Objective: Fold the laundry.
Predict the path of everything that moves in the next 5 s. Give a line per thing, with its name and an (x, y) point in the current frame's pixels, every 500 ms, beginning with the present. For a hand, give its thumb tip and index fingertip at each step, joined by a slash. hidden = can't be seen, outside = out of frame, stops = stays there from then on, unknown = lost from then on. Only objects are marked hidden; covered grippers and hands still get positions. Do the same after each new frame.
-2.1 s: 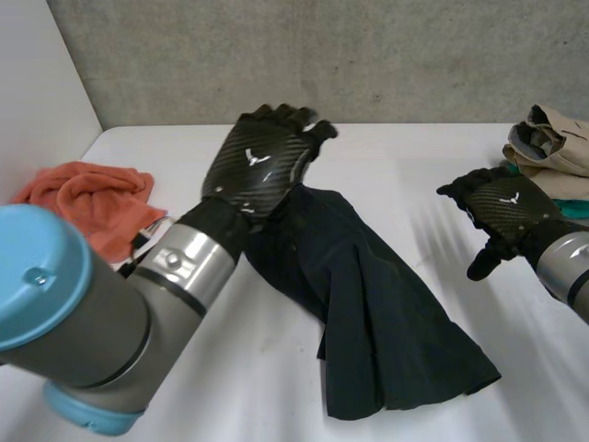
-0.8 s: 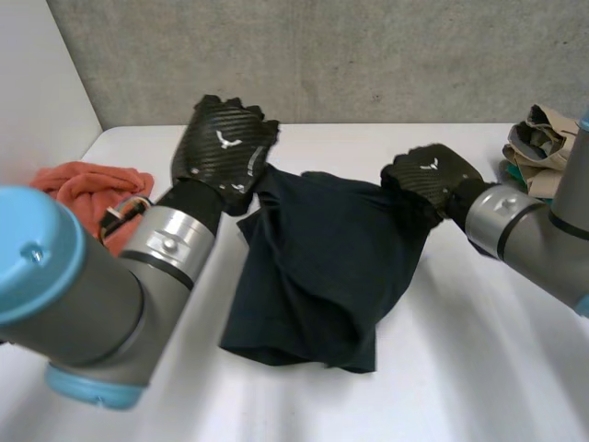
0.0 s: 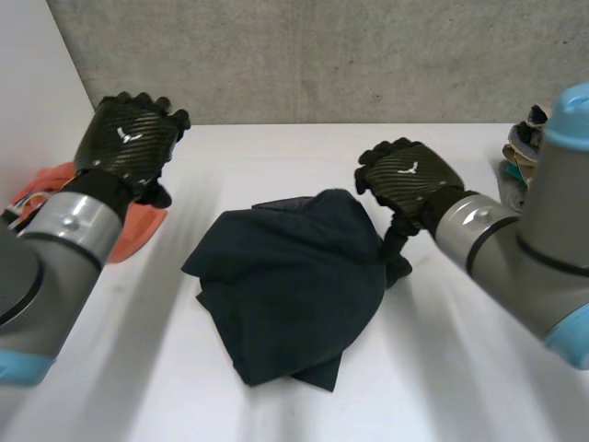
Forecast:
dark navy shorts: (292, 282) (294, 286) (292, 286) (291, 274) (316, 195) (333, 169) (338, 206) (336, 215) (325, 218) (315, 221) (321, 142)
left robot hand: (167, 203)/(186, 127) (221, 327)/(245, 232) (271, 363)/(282, 331) (225, 267)/(241, 230) outside outside (227, 132)/(229, 61) (217, 216)/(228, 153) (204, 200)/(217, 162) (191, 184)/(206, 170) outside
right robot hand: (385, 258)/(359, 191) (433, 250)/(405, 192) (391, 284)/(368, 253) (392, 253)/(375, 227) outside outside (435, 161)/(421, 83) (470, 216)/(445, 161) (486, 191)/(463, 152) (502, 166)/(481, 144) (505, 78)/(494, 64)

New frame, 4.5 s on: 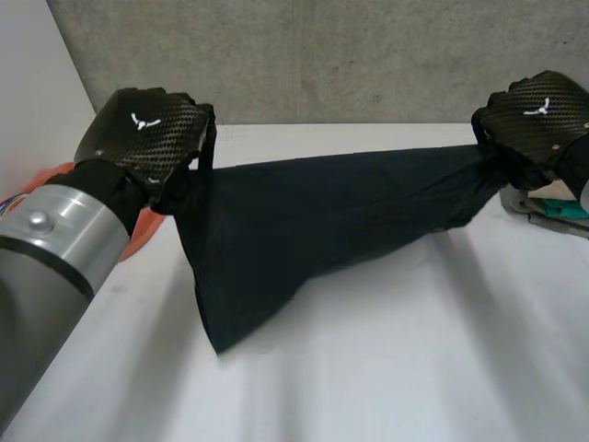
dark navy shorts: (315, 221) (321, 142) (327, 97) (326, 190) (327, 231) (330, 237) (335, 244) (341, 252) (345, 261) (334, 269) (319, 276)
left robot hand: (191, 184)/(206, 170) outside outside (212, 275)/(228, 249) (216, 246)/(231, 223) (223, 197)/(236, 180) (229, 191)/(247, 150) (229, 209)/(255, 128) (215, 204)/(237, 107) (229, 230)/(245, 148) (250, 264)/(259, 204)
right robot hand: (502, 166)/(481, 144) (505, 78)/(494, 64) (500, 37)/(495, 28) (461, 187)/(446, 166) (439, 230)/(421, 207) (427, 203)/(411, 181) (437, 218)/(420, 196) (449, 248)/(429, 222) (405, 219)/(387, 190) (385, 240)/(365, 198) (372, 272)/(349, 215)

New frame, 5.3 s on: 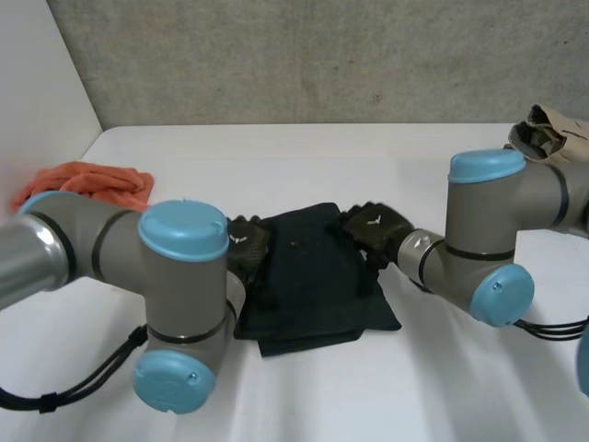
dark navy shorts: (310, 280) (300, 272) (289, 264) (399, 189) (539, 97) (558, 116) (552, 136) stops
orange towel: (90, 207) (90, 207) (90, 207) (90, 207) (90, 207) (90, 207) (90, 207) (90, 207) (85, 205) (202, 215) (312, 259)
left robot hand: (262, 284)/(268, 238) (294, 258)/(329, 195) (325, 233)/(390, 153) (330, 206)/(402, 113) (329, 180)/(401, 74) (325, 189)/(395, 85) (324, 182)/(396, 69) (175, 154)/(216, 49) (81, 188)/(94, 138) (199, 202)/(212, 176) (285, 210)/(310, 156)
right robot hand: (364, 292)/(340, 226) (346, 284)/(325, 231) (328, 276)/(309, 236) outside outside outside outside (454, 170)/(417, 72) (440, 220)/(402, 132) (442, 246)/(407, 165) (449, 251)/(417, 168)

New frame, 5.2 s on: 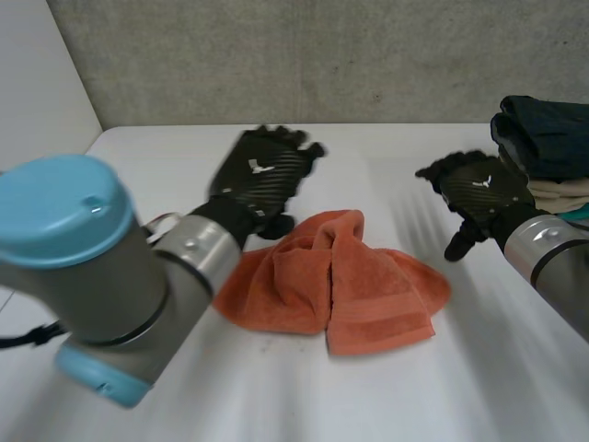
orange towel: (331, 284) (322, 285) (324, 276) (325, 267) (327, 259) (322, 255) (311, 247) (276, 218) (276, 196) (328, 178) (400, 161)
left robot hand: (291, 224)/(322, 152) (255, 331)/(275, 285) (239, 289)/(259, 233) (224, 247)/(242, 181) (208, 205)/(225, 129) (231, 245)/(244, 195) (246, 255)/(253, 228) (227, 144)/(228, 123) (175, 84)/(170, 67) outside outside
right robot hand: (449, 257)/(418, 174) (392, 294)/(378, 259) (412, 266)/(397, 218) (431, 239)/(416, 177) (451, 211)/(435, 135) (451, 274)/(426, 196) (437, 318)/(407, 241) (365, 290)/(353, 219) (422, 210)/(417, 167) (491, 111)/(488, 87) (513, 20)/(511, 2)

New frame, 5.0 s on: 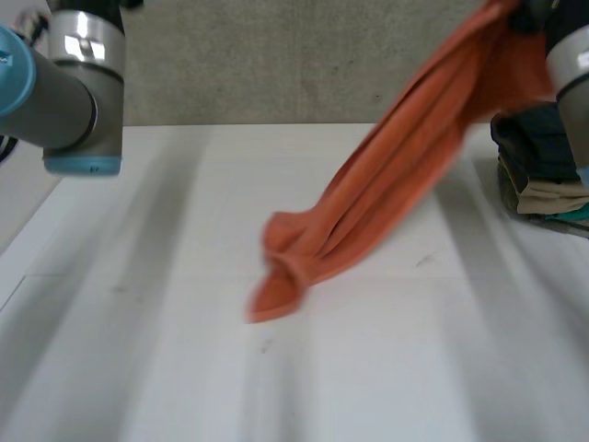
orange towel: (400, 161) (419, 143) (382, 124) (359, 142) (336, 160) (321, 158) (331, 213) (341, 216) (350, 222) (327, 232) (310, 200)
left robot hand: outside (211, 151)/(215, 61) (324, 250)/(327, 219) (254, 179)/(258, 154) (184, 108)/(189, 89) (169, 131)/(176, 110) (184, 217)/(194, 194) (172, 202)/(178, 184) (170, 203)/(174, 187) (156, 181)/(162, 164) (136, 138)/(142, 119)
right robot hand: (513, 20)/(511, 2) (449, 66)/(432, 28) outside outside (480, 109)/(463, 78) (457, 144)/(440, 112) (440, 230)/(427, 207) (478, 253)/(472, 212) (505, 251)/(500, 232) (502, 198)/(490, 176) (500, 133)/(486, 106)

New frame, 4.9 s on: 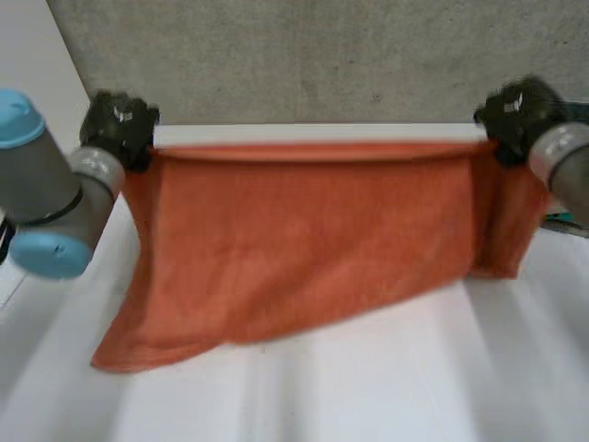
orange towel: (308, 239) (318, 41) (306, 209) (313, 207) (316, 269) (319, 302) (322, 291) (325, 281) (370, 281) (380, 285) (332, 289)
left robot hand: (144, 163)/(152, 146) (101, 40)/(103, 14) (137, 256)/(147, 232) (126, 239)/(136, 215) (97, 306)/(121, 272) (91, 338)/(123, 291) (121, 316)/(150, 255) (151, 294)/(177, 218) (156, 274)/(180, 188) (151, 264)/(174, 173) (154, 262)/(176, 168)
right robot hand: (500, 156)/(482, 131) (503, 41)/(499, 9) (453, 233)/(439, 208) (480, 254)/(480, 233) (538, 307)/(509, 277) (566, 331)/(526, 299) (551, 314)/(523, 289) (535, 298)/(521, 279) outside outside (381, 326)/(340, 249)

